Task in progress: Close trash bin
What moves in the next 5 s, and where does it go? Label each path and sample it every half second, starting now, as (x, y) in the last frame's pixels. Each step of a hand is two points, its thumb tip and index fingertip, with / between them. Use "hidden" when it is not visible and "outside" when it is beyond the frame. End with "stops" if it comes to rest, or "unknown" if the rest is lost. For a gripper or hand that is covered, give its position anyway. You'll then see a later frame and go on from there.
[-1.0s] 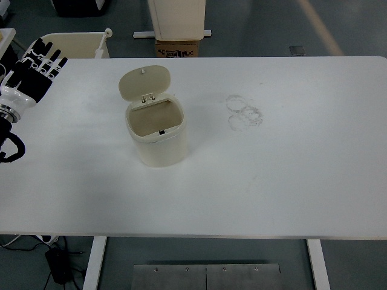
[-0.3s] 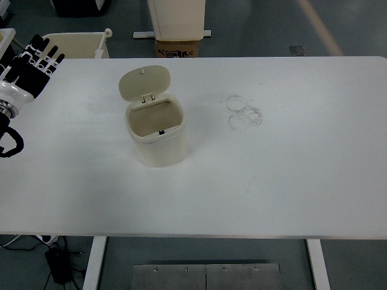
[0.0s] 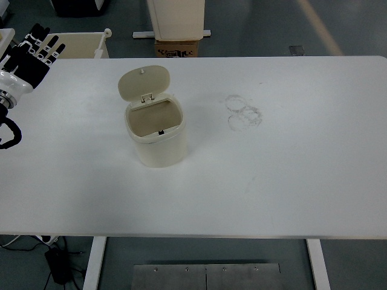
cream trash bin lid: (145, 83) (145, 83) (145, 83) (145, 83) (145, 83) (145, 83) (145, 83) (145, 83) (145, 83) (146, 87) (149, 94)
black and white robot hand: (41, 28)/(38, 24) outside outside (126, 53)/(132, 4) (141, 80)/(152, 33) (149, 79)/(162, 31) (140, 69)/(152, 18) (131, 82)/(139, 36) (133, 79)/(141, 34) (152, 87)/(163, 43) (154, 102)/(166, 59)

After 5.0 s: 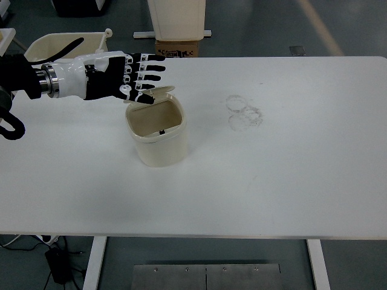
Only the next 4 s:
cream trash bin lid: (149, 94) (153, 105) (155, 112) (157, 115) stops
black and white robot hand: (154, 101)/(165, 58) (163, 122)/(177, 78) (160, 136)/(175, 94) (160, 143)/(175, 100) (159, 144)/(174, 101) (159, 146)/(174, 103) (120, 52)/(130, 28) outside (25, 26)/(21, 19)

